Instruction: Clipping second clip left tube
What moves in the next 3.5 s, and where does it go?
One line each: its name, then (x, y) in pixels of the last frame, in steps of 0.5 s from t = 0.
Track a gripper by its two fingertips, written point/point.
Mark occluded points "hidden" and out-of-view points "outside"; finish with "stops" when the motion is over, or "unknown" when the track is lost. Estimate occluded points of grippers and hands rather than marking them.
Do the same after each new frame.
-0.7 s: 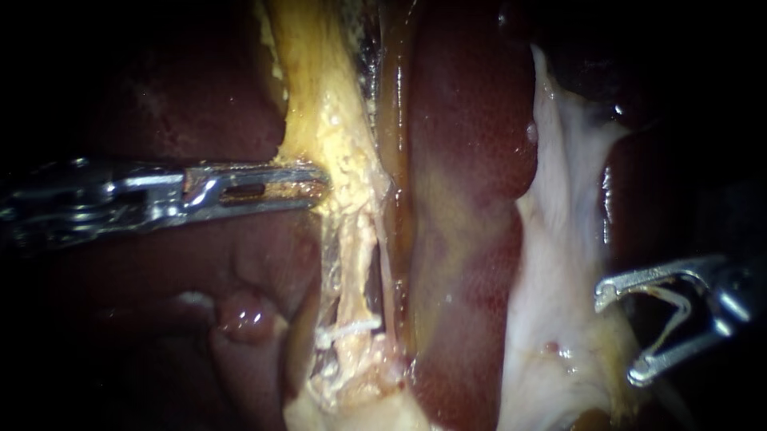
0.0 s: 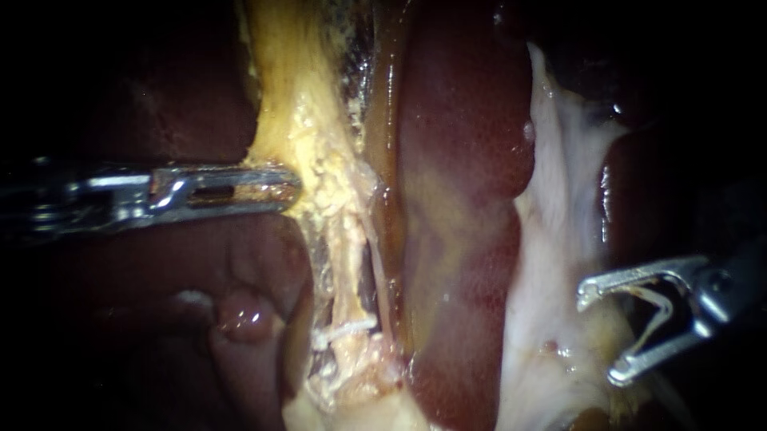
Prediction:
yellow gallbladder tissue: (308, 110) (299, 112) (291, 113) (285, 114) stops
white surgical clip: (644, 318) (553, 312) (462, 306) (401, 302) (384, 298) (369, 305) (354, 318) (342, 328)
left gripper: (300, 194)/(295, 181) (283, 196)/(277, 183) (265, 199)/(260, 185) (255, 201)/(249, 188) stops
right gripper: (580, 300)/(612, 378) (495, 297)/(519, 368) (409, 293)/(426, 358) (354, 289)/(364, 349) (342, 284)/(348, 342) (330, 291)/(331, 348) (316, 304)/(314, 363) (306, 315)/(301, 375)

